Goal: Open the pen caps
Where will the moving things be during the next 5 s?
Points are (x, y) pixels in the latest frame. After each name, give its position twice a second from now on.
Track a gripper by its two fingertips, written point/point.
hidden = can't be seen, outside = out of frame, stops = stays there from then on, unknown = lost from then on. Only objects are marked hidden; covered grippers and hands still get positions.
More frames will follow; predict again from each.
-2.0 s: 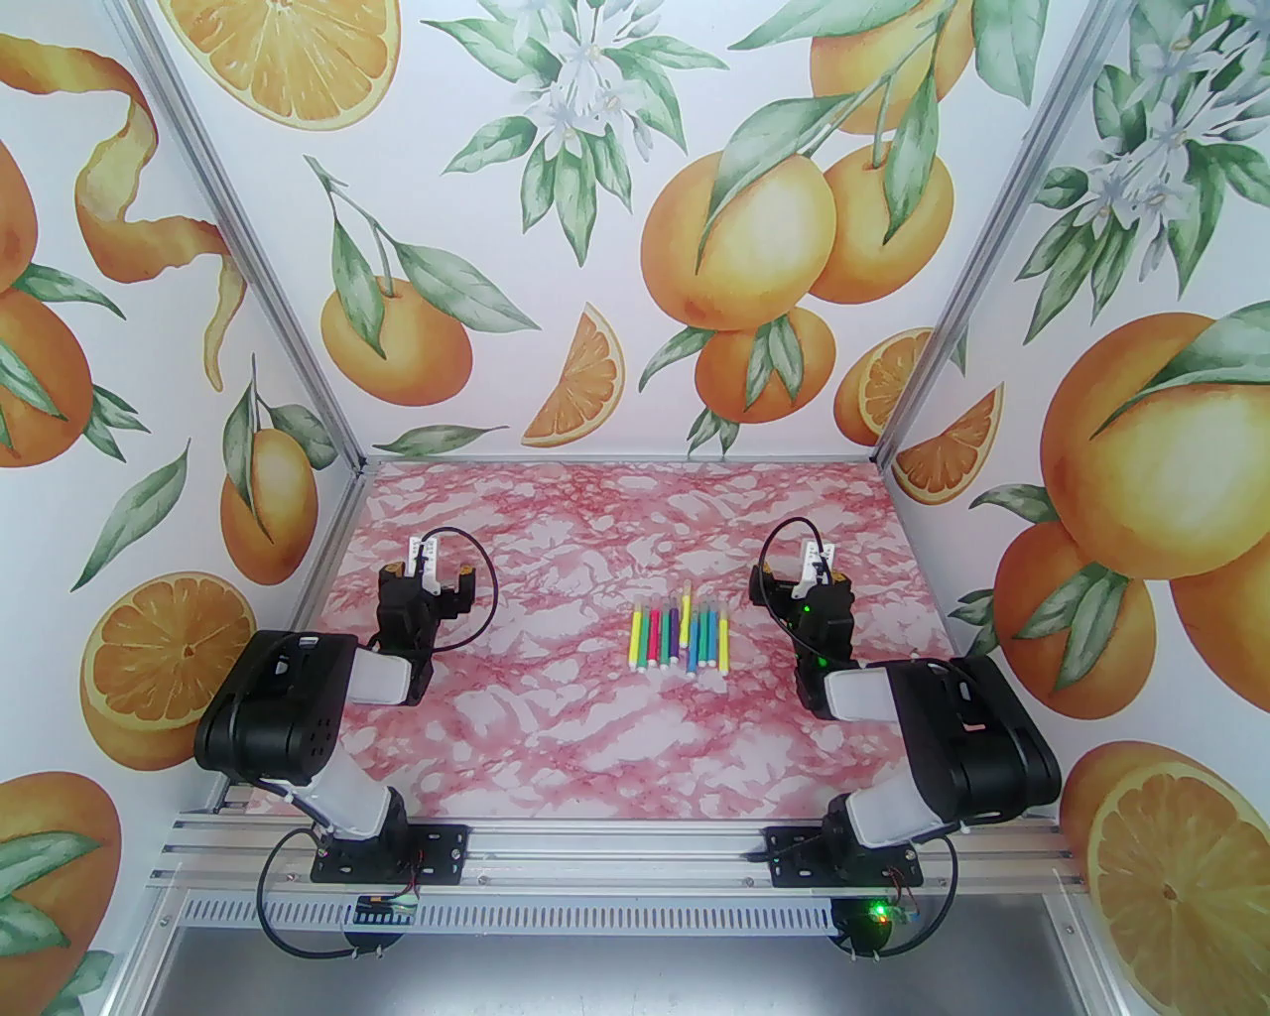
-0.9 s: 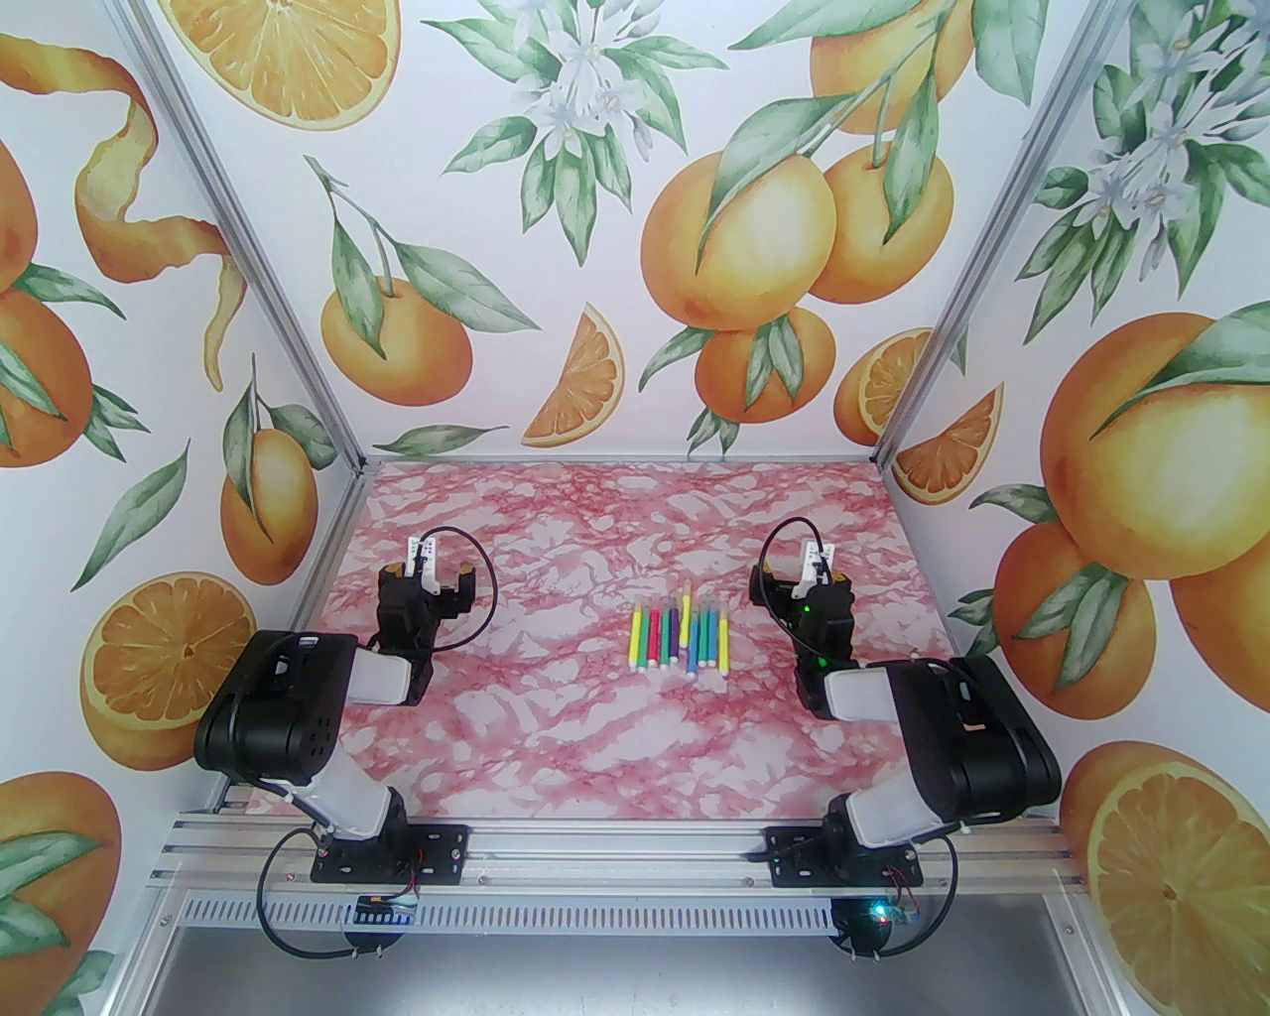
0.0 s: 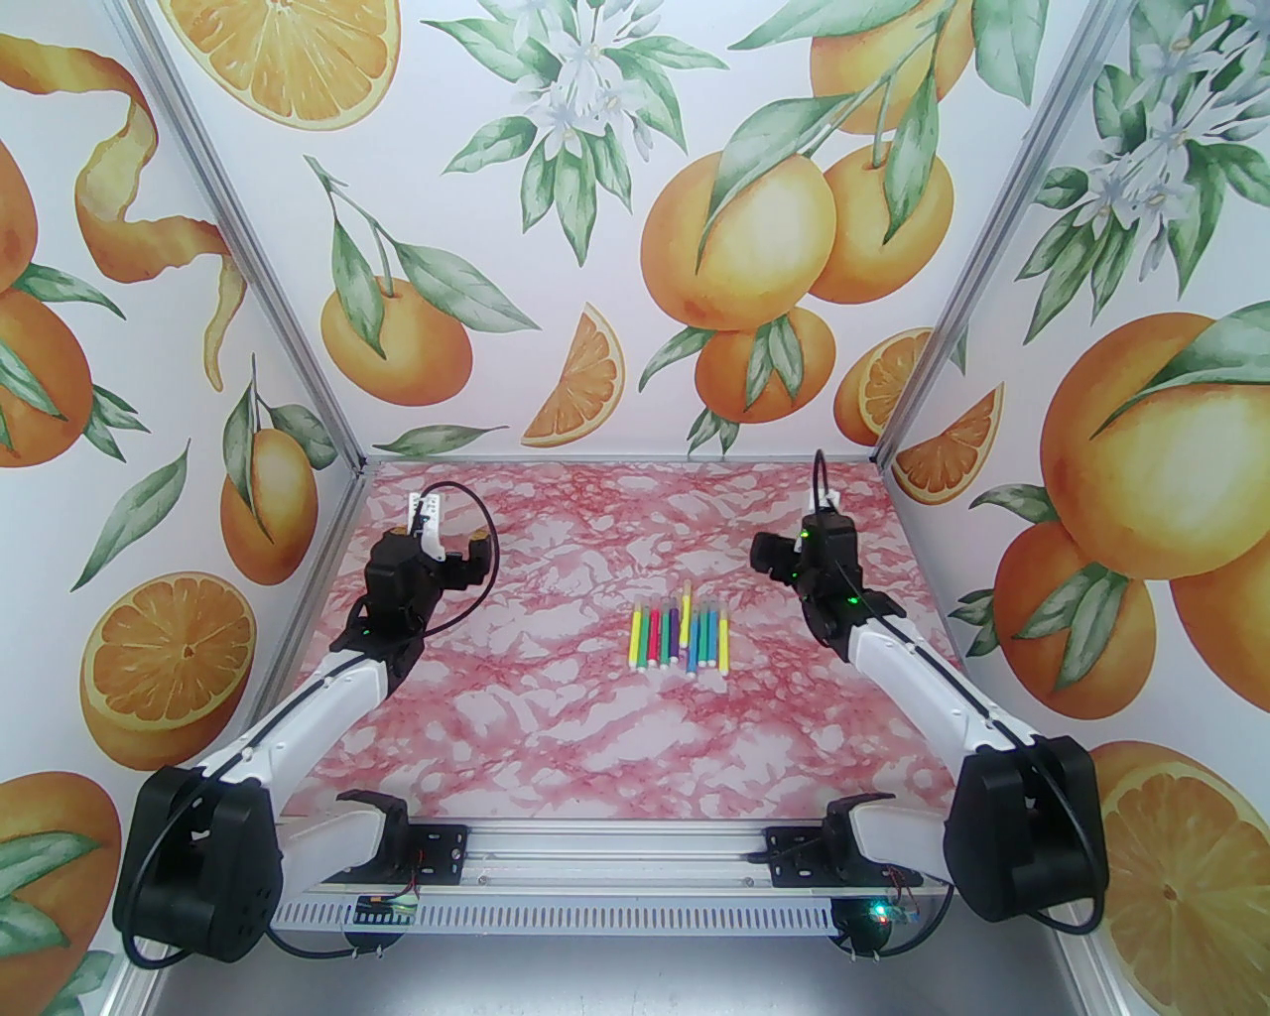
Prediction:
yellow highlighter pen: (724, 643) (724, 643) (724, 643) (724, 643) (724, 643) (726, 643) (731, 642) (734, 640) (738, 638) (742, 635) (701, 611)
clear cap of yellow pen: (722, 611) (722, 611) (722, 611) (722, 611) (722, 611) (722, 611) (724, 611) hidden hidden hidden (693, 574)
left gripper: (401, 530)/(480, 532) (448, 569)/(516, 579) (456, 577)/(522, 591) (454, 577)/(520, 589) (447, 574)/(514, 583) (445, 574)/(512, 583) (444, 574)/(512, 583) (445, 573)/(513, 582) (447, 571)/(514, 580) (448, 569)/(516, 578) (484, 566)/(542, 579)
right gripper: (760, 542)/(822, 546) (732, 599)/(776, 599) (718, 625)/(750, 625) (716, 635)/(742, 635) (716, 639)/(740, 637) (718, 637)/(740, 635) (724, 636)/(739, 635) (728, 634)/(740, 634) (732, 633)/(743, 632) (736, 631)/(746, 629) (697, 613)/(707, 611)

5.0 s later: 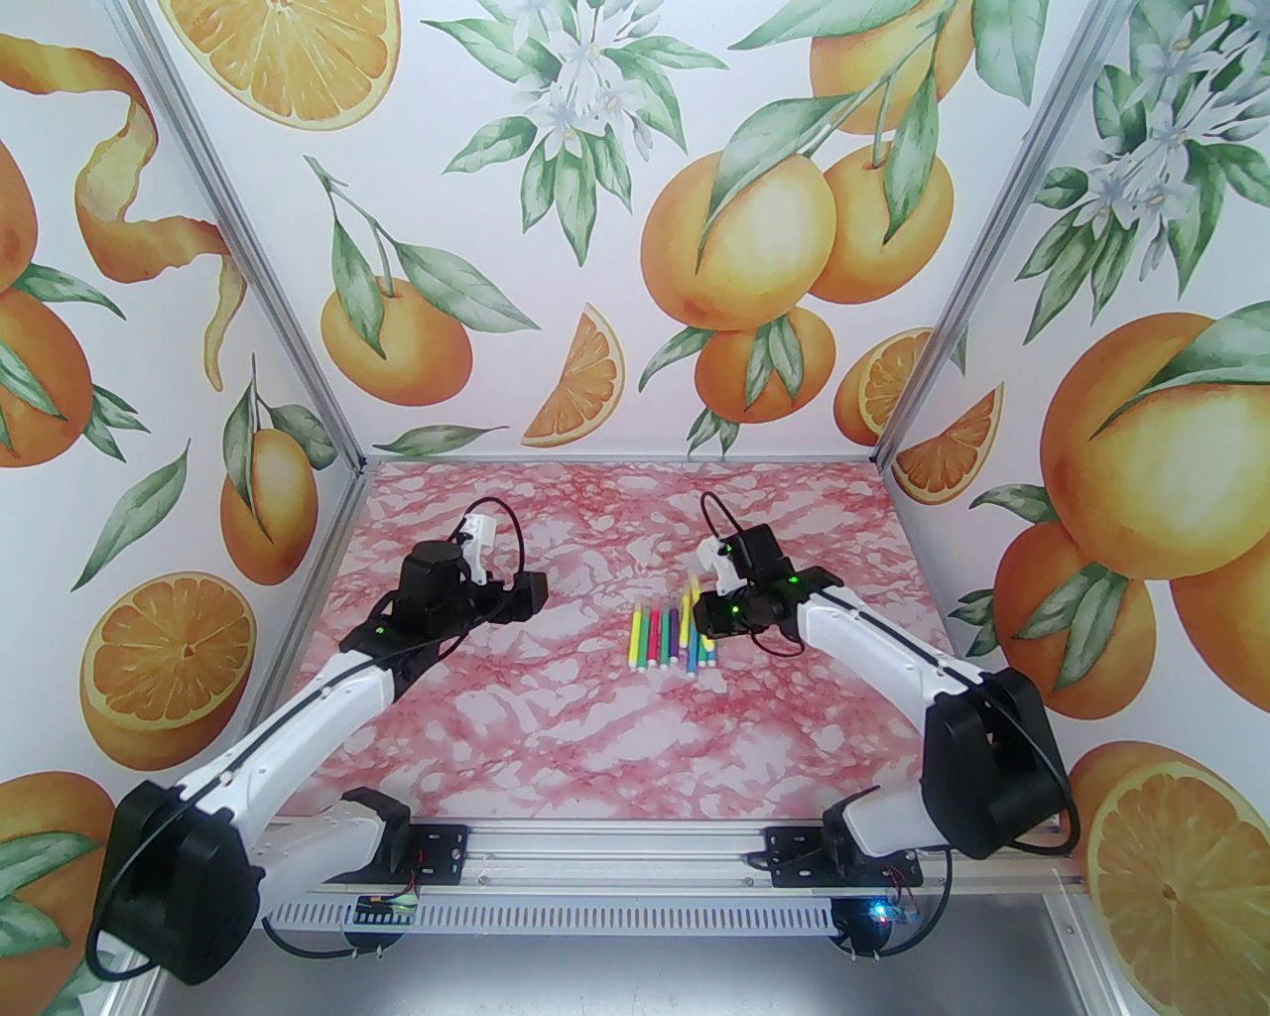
yellow highlighter pen: (701, 611) (651, 617) (637, 617) (633, 617) (631, 617) (632, 619) (633, 618) (635, 616) (635, 613) (637, 610) (644, 628)
clear cap of yellow pen: (693, 574) (637, 577) (623, 579) (619, 579) (619, 579) (620, 581) (622, 579) (623, 576) (622, 572) (618, 568) (591, 537)
left gripper: (484, 566)/(542, 579) (532, 560)/(573, 579) (567, 556)/(601, 577) (591, 556)/(617, 577) (601, 556)/(623, 577) (612, 566)/(624, 577) (622, 573)/(625, 575) (623, 570)/(625, 572) (622, 566)/(624, 568) (618, 562)/(620, 566) (591, 531)/(593, 535)
right gripper: (696, 613)/(707, 611) (649, 623)/(657, 619) (635, 623)/(643, 619) (631, 623)/(639, 619) (629, 623)/(637, 619) (630, 625)/(638, 621) (631, 625)/(639, 621) (631, 625)/(641, 621) (632, 623)/(642, 619) (636, 621)/(646, 617) (644, 639)/(653, 634)

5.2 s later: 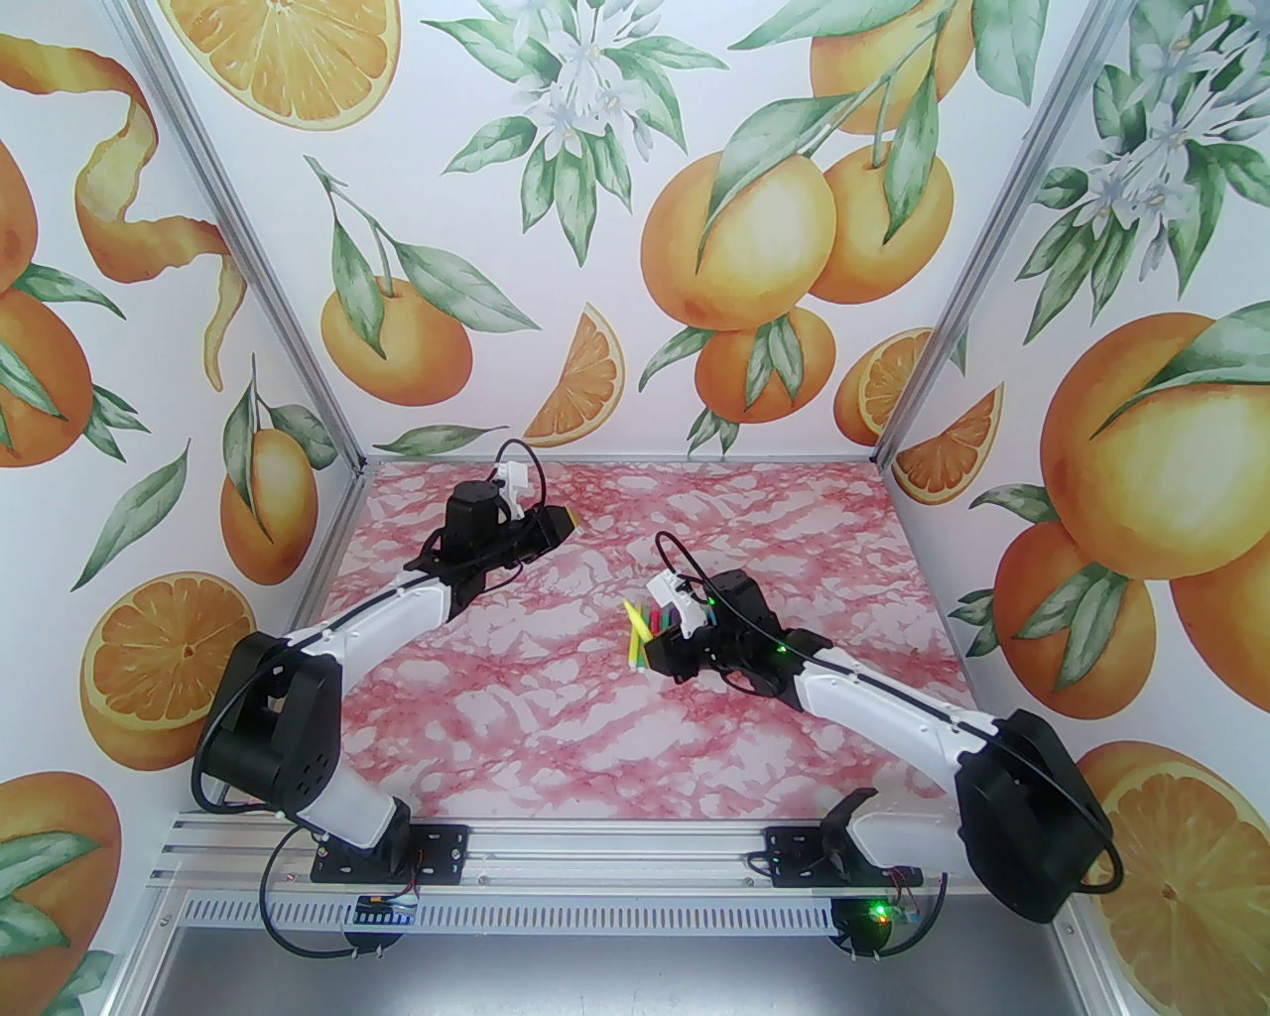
yellow highlighter pen: (647, 637) (709, 587) (754, 564) (773, 561) (786, 560) (787, 565) (787, 570) stops
left gripper: (577, 516)/(579, 520) (532, 539)/(536, 543) (498, 562)/(502, 564) (491, 570)/(496, 572) (490, 575)/(496, 577) (492, 574)/(498, 576) (493, 572)/(499, 574) (494, 571)/(501, 574) (493, 571)/(505, 575) (490, 565)/(509, 571) (495, 558)/(513, 565)
right gripper: (647, 649)/(657, 643) (707, 603)/(717, 601) (752, 585)/(762, 583) (770, 576)/(780, 575) (782, 568)/(792, 568) (783, 571)/(792, 571) (783, 574)/(793, 574) (783, 576)/(794, 576) (781, 577)/(795, 577) (776, 577)/(798, 577) (749, 574)/(773, 574)

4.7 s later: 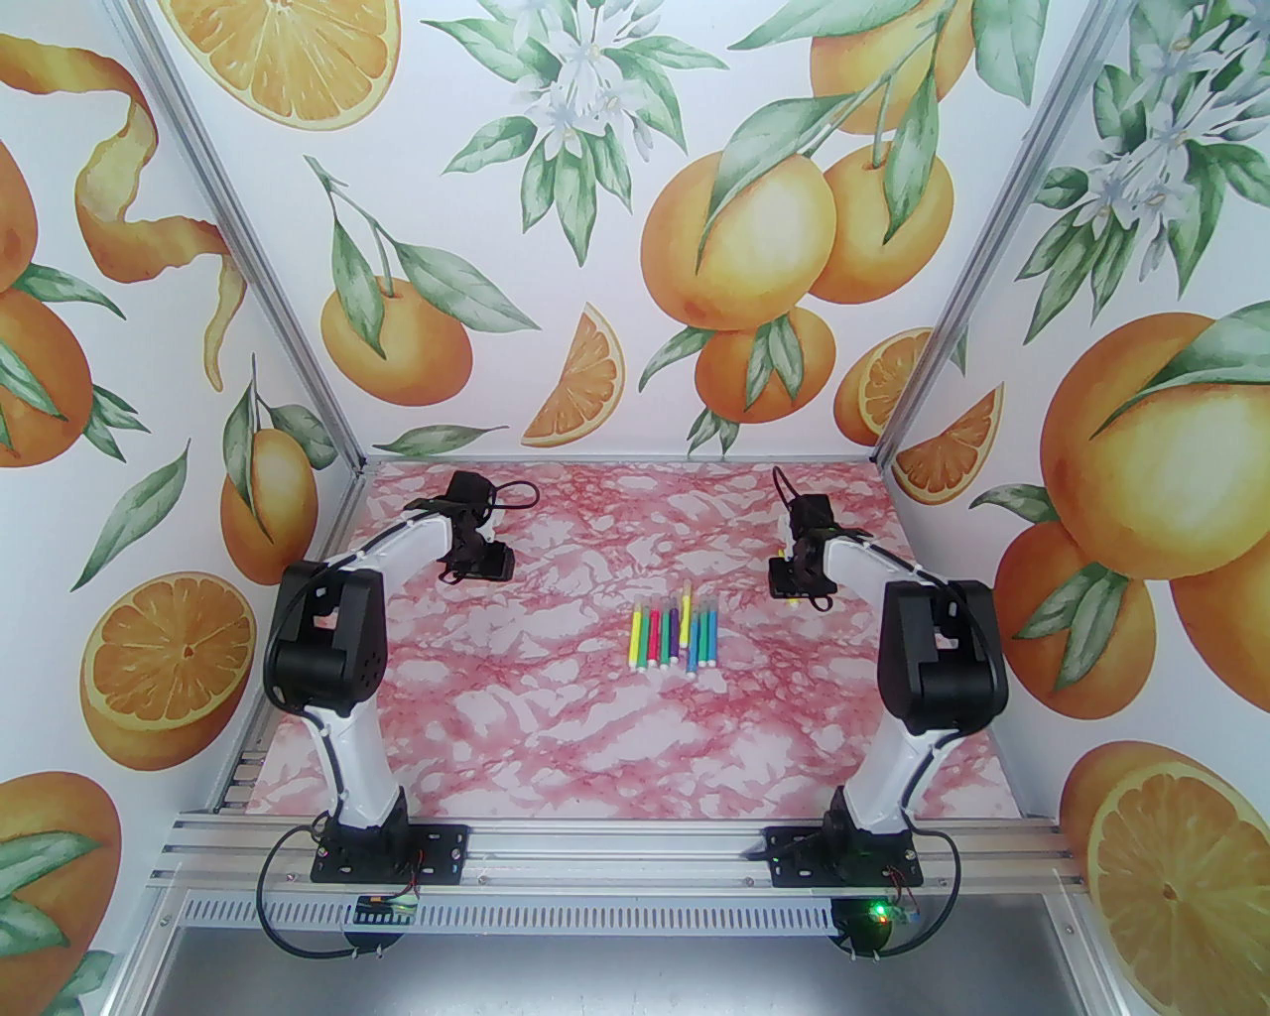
left gripper: (490, 562)/(510, 568) (498, 556)/(516, 564) (522, 577)/(540, 587) (530, 589)/(548, 601) (530, 591)/(548, 603) (530, 594)/(548, 606) (530, 595)/(547, 607) (528, 593)/(546, 605) (528, 593)/(546, 605) (528, 593)/(546, 605) (546, 591)/(563, 603)
right gripper: (774, 577)/(798, 577) (732, 571)/(756, 571) (707, 613)/(728, 613) (704, 623)/(726, 623) (706, 628)/(727, 627) (707, 633)/(728, 632) (708, 636)/(728, 634) (708, 631)/(726, 629) (712, 629)/(722, 627) (712, 629)/(722, 627) (707, 615)/(716, 613)

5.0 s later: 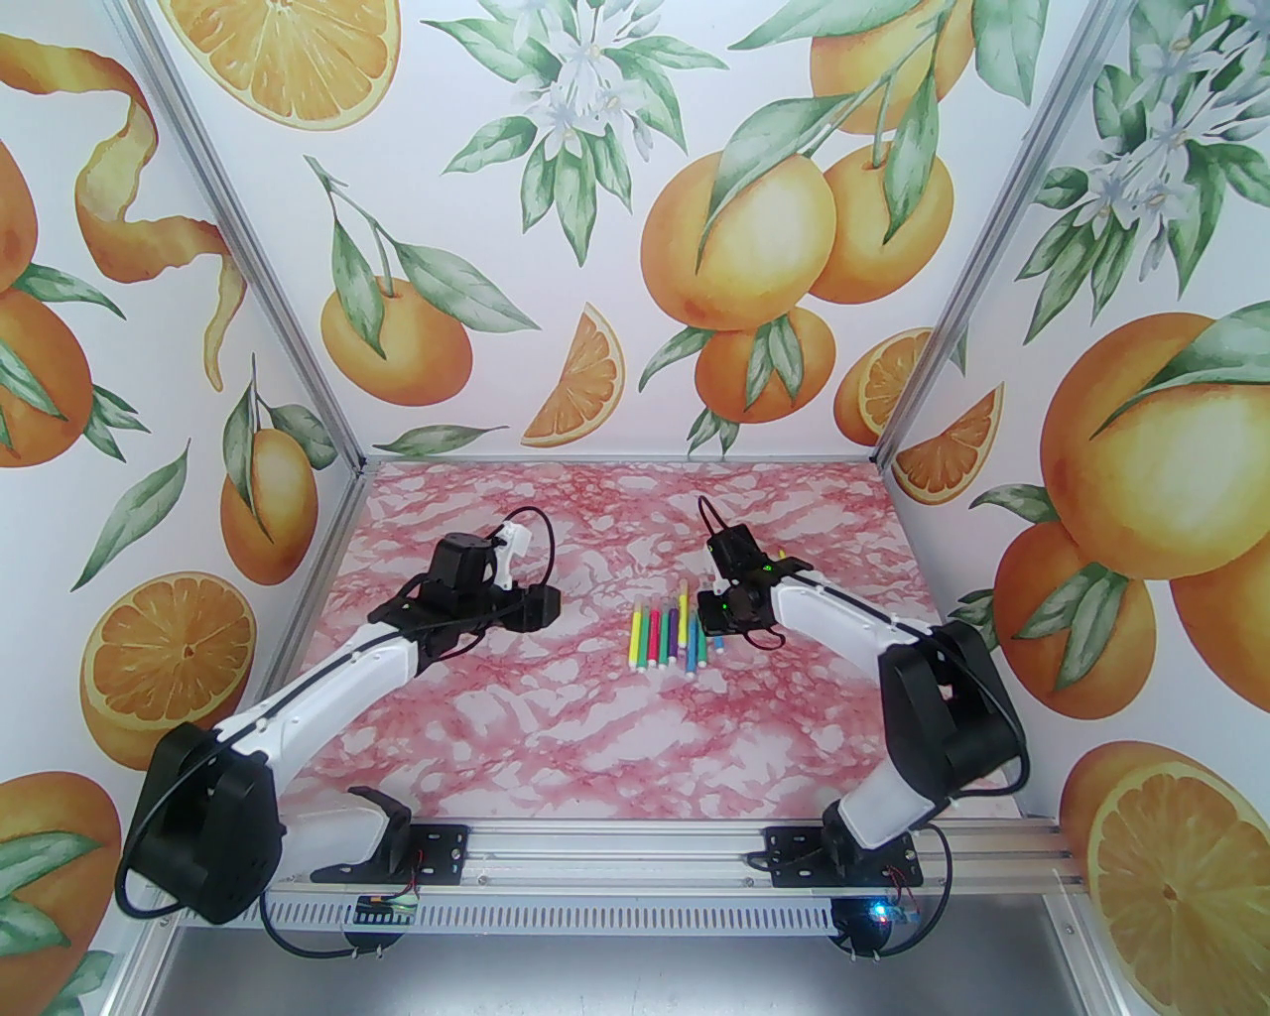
blue highlighter pen: (712, 619) (677, 615) (641, 619) (629, 621) (628, 619) (628, 617) (627, 615) (628, 615) (637, 640) (666, 640) (706, 613)
clear cap of blue pen: (707, 587) (667, 581) (627, 583) (615, 585) (616, 583) (616, 581) (617, 579) (616, 578) (599, 555) hidden hidden
left gripper: (546, 591)/(563, 603) (601, 579)/(615, 591) (611, 572)/(623, 583) (613, 571)/(623, 581) (614, 571)/(622, 579) (616, 571)/(620, 577) (617, 571)/(619, 575) (616, 570)/(619, 574) (599, 548)/(601, 552) (574, 544)/(577, 547) (551, 561)/(555, 564)
right gripper: (707, 615)/(716, 613) (673, 617)/(683, 613) (637, 621)/(645, 617) (625, 623)/(633, 619) (624, 622)/(632, 618) (624, 620)/(632, 617) (623, 619)/(631, 615) (625, 619)/(634, 615) (633, 642)/(642, 638) (662, 640)/(671, 637) (701, 612)/(710, 610)

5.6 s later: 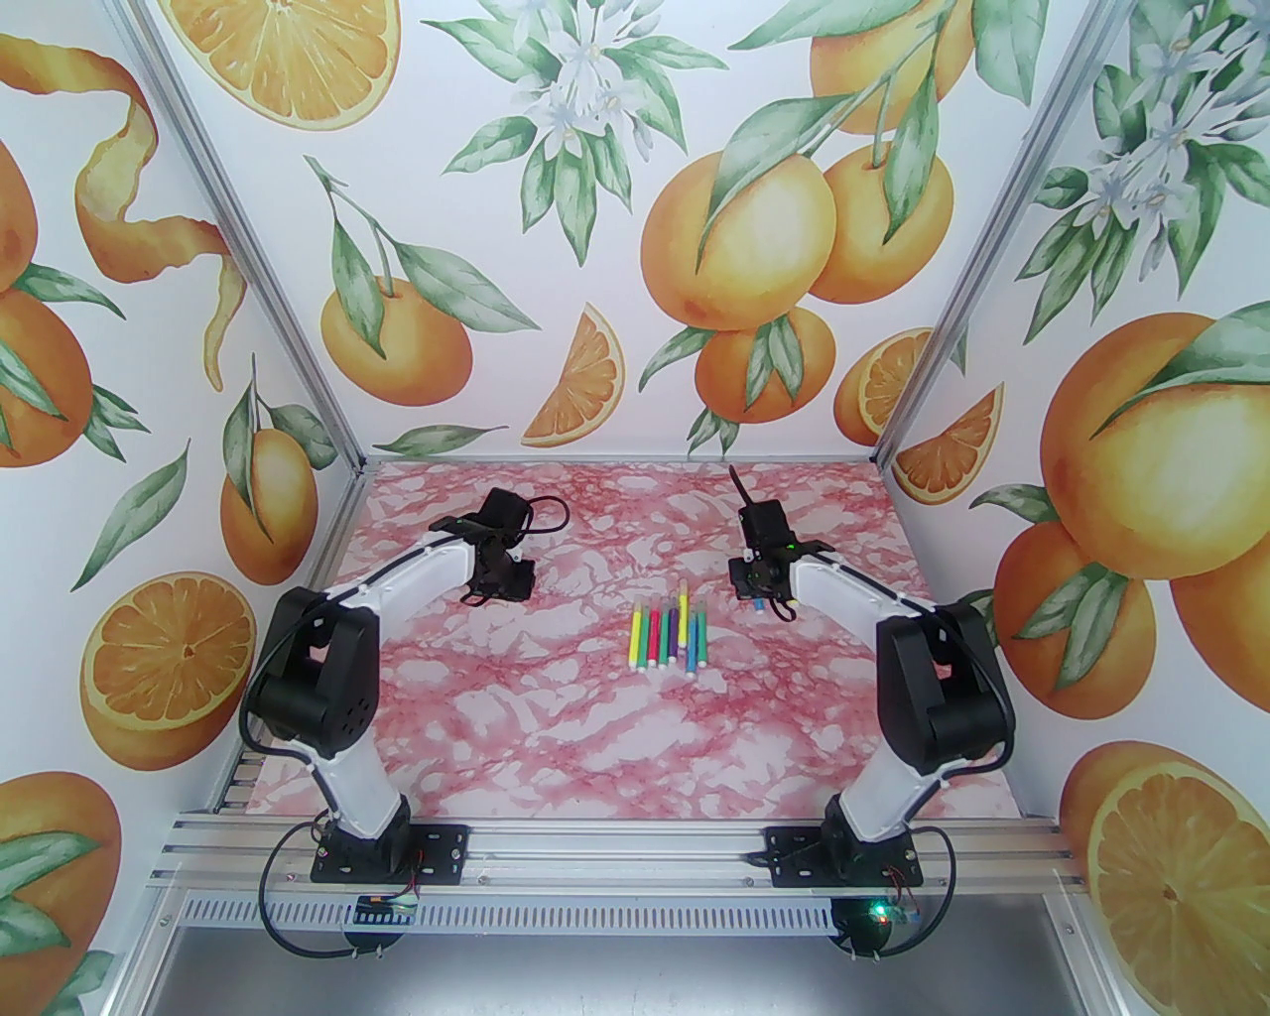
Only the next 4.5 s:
left gripper: (524, 581)/(530, 583) (518, 584)/(524, 586) (512, 587)/(518, 589) (508, 578)/(516, 579) (502, 575)/(518, 579) (502, 568)/(519, 572) (502, 560)/(520, 566) (497, 564)/(515, 572) stops

